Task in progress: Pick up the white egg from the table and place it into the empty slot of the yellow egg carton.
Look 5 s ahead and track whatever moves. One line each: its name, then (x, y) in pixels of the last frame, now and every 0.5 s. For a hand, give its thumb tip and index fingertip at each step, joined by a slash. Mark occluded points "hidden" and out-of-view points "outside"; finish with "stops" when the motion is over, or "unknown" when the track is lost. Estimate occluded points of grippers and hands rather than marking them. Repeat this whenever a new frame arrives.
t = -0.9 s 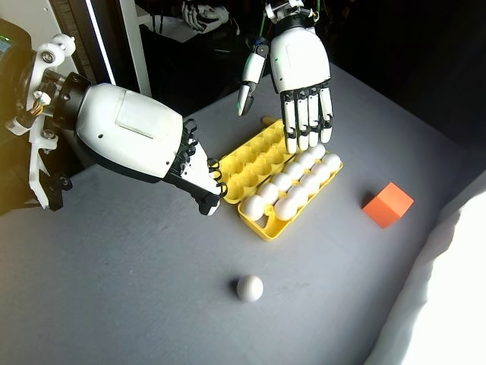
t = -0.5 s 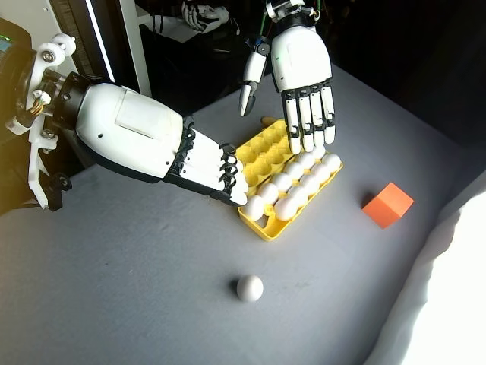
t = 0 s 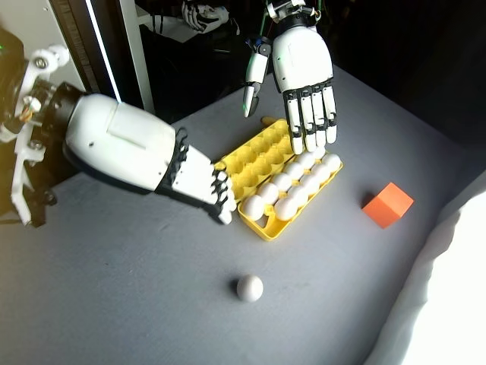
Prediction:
left robot hand: (167, 169)/(229, 182) (167, 230)/(235, 249) (212, 243)/(274, 260) (252, 256)/(308, 271) (244, 277)/(290, 290) (241, 279)/(280, 290) (240, 280)/(274, 289) (240, 281)/(267, 287) (243, 279)/(266, 283) (252, 271)/(276, 275) (262, 240)/(286, 243)
right robot hand: (247, 116)/(298, 153) (252, 117)/(305, 154) (268, 120)/(320, 154) (282, 122)/(333, 152) (290, 123)/(342, 149) (299, 123)/(351, 145) (300, 122)/(350, 144) (300, 121)/(348, 142) (304, 122)/(351, 142) (313, 123)/(361, 143) (315, 124)/(362, 144)

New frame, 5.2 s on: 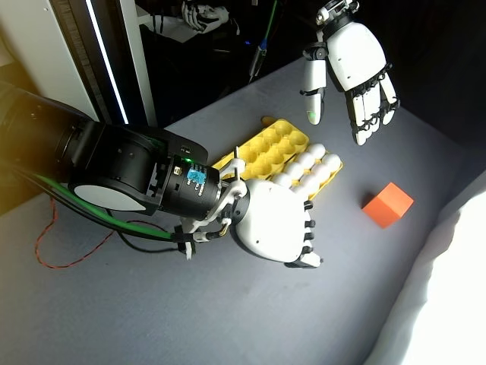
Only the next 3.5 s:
left robot hand: (267, 221)/(291, 224) (261, 219)/(285, 221) (261, 217)/(285, 219) (262, 216)/(289, 217) (261, 216)/(296, 218) (261, 222)/(306, 226) (251, 237)/(300, 243) (222, 238)/(274, 246)

